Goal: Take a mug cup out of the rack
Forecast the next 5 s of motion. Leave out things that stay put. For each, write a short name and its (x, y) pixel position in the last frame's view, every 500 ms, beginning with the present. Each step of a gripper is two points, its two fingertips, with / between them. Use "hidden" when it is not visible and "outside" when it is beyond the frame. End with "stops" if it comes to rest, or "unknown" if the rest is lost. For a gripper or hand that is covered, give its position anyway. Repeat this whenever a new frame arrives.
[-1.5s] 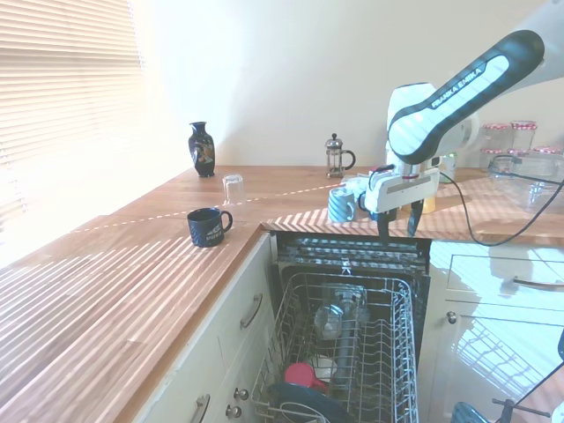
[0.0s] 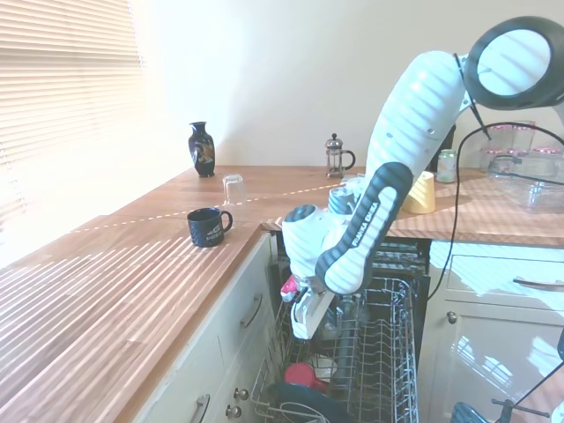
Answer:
red mug: (302, 378) (302, 378) (302, 378) (302, 378) (302, 378) (301, 378) (300, 376) (298, 364) (304, 321) (323, 236) (351, 217)
gripper: (331, 331)/(319, 356) (328, 356)/(319, 385) (328, 365)/(321, 394) (320, 371)/(313, 401) (322, 376)/(317, 400) (319, 383)/(316, 393) (317, 387)/(317, 388) (315, 375)/(315, 375) (319, 323)/(319, 323) (337, 245)/(337, 245) (363, 227)/(363, 227)

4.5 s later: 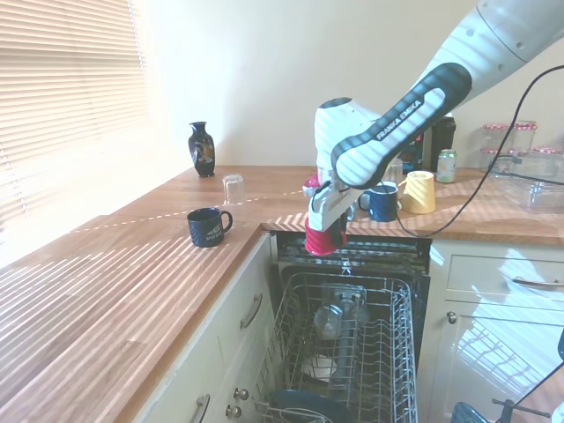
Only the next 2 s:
red mug: (323, 236) (351, 217) (364, 209) (356, 206) (354, 206)
gripper: (337, 245)/(337, 245) (363, 227)/(363, 227) (376, 219)/(376, 219) (364, 215)/(364, 215) (363, 214)/(363, 214)

